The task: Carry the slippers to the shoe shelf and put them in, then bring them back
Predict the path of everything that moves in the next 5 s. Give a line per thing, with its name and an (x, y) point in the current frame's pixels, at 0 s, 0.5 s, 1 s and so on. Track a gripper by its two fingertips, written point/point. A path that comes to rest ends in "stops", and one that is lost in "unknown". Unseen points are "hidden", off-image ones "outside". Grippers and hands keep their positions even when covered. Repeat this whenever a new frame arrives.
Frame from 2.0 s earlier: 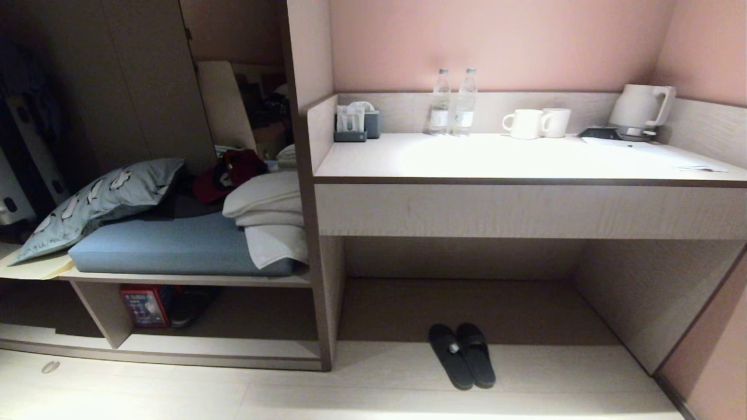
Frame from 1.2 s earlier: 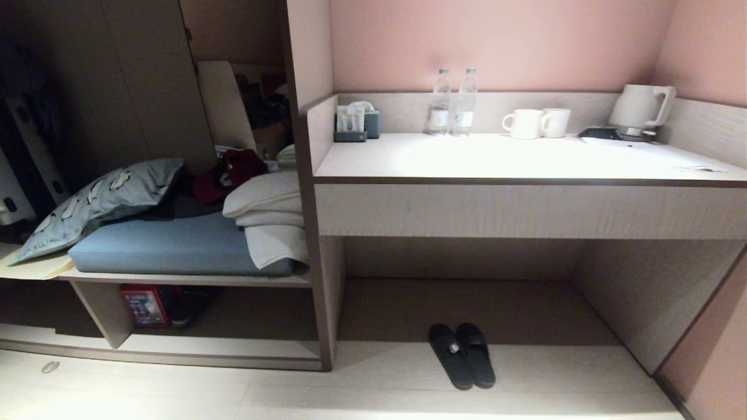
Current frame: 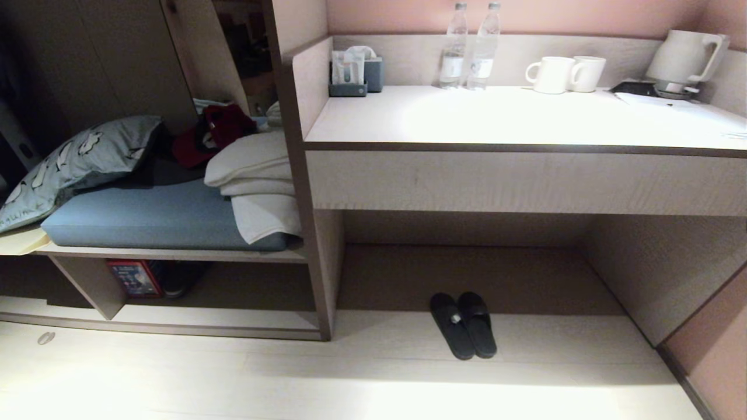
dark slipper: (452, 325) (453, 307) (455, 288) (459, 269) (463, 251) (468, 232) (475, 212) (484, 192) (496, 170) (512, 146) (530, 120)
dark slipper: (477, 324) (480, 306) (483, 287) (487, 268) (493, 249) (500, 230) (509, 211) (523, 191) (538, 169) (561, 144) (587, 119)

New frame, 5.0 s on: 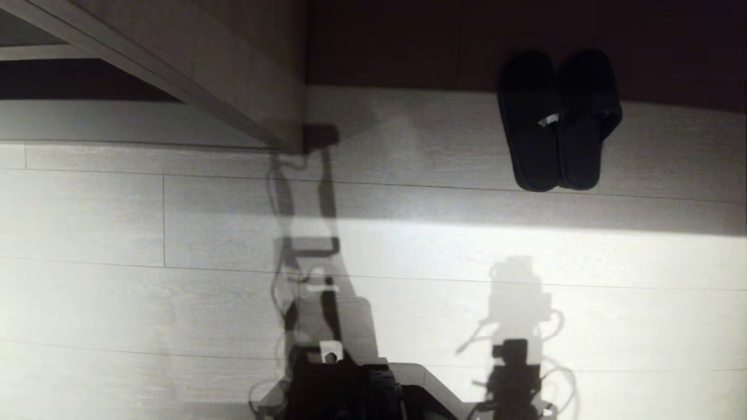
dark slipper: (530, 120) (550, 96) (559, 86) stops
dark slipper: (587, 119) (614, 96) (626, 86) stops
robot's right gripper: outside outside outside outside outside outside outside outside (746, 322)/outside (700, 306)/(702, 306) (671, 283)/(674, 283)

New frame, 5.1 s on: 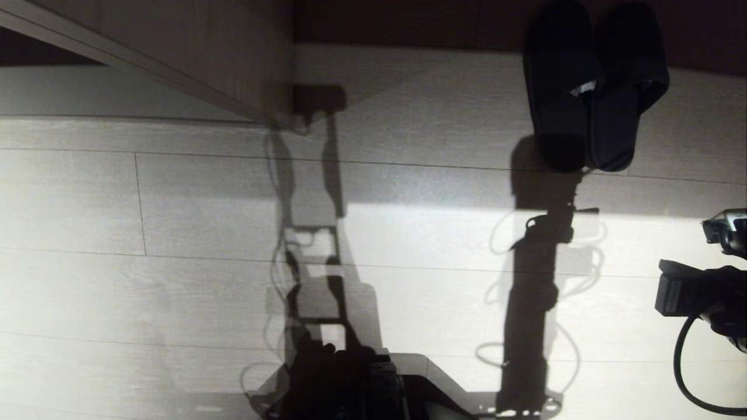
robot's right gripper: (666, 270)/(669, 270) (656, 225)/(658, 225) (630, 210)/(670, 211) (607, 194)/(666, 196) (602, 173)/(662, 183) (591, 156)/(649, 170) (588, 121)/(645, 136) (579, 115)/(635, 129) (580, 101)/(639, 112) (580, 94)/(640, 103) (576, 91)/(635, 100)

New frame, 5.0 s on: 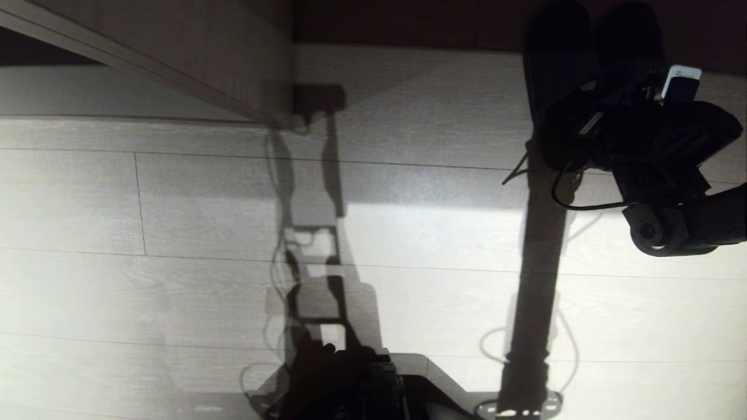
dark slipper: (559, 86) (559, 86) (559, 86) (564, 83) (569, 79) (575, 76) (579, 78) (586, 94) (604, 130) (622, 167) (673, 238)
dark slipper: (626, 86) (626, 86) (626, 86) (626, 86) (627, 85) (628, 85) (629, 93) (636, 113) (666, 145) (697, 177) (728, 222)
robot's right gripper: (576, 91)/(635, 100) (574, 84)/(633, 92) (572, 82)/(630, 90) (578, 74)/(637, 83) (583, 74)/(634, 82) (609, 77)/(611, 77) (611, 79)/(613, 79) (609, 99)/(611, 99) (640, 93)/(642, 93) (659, 153)/(661, 153) (720, 220)/(723, 220)

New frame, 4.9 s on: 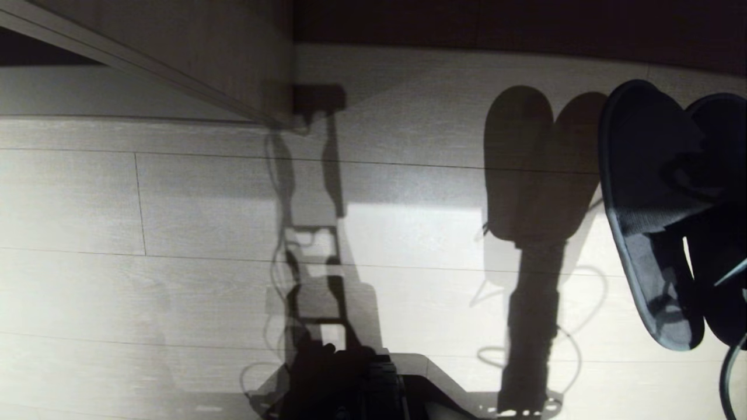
dark slipper: (654, 215) (717, 300) (732, 364) (724, 381) (717, 397) (713, 408) stops
dark slipper: (728, 222) hidden hidden hidden hidden (744, 385) stops
robot's right gripper: (701, 200)/(703, 200) outside outside outside outside outside stops

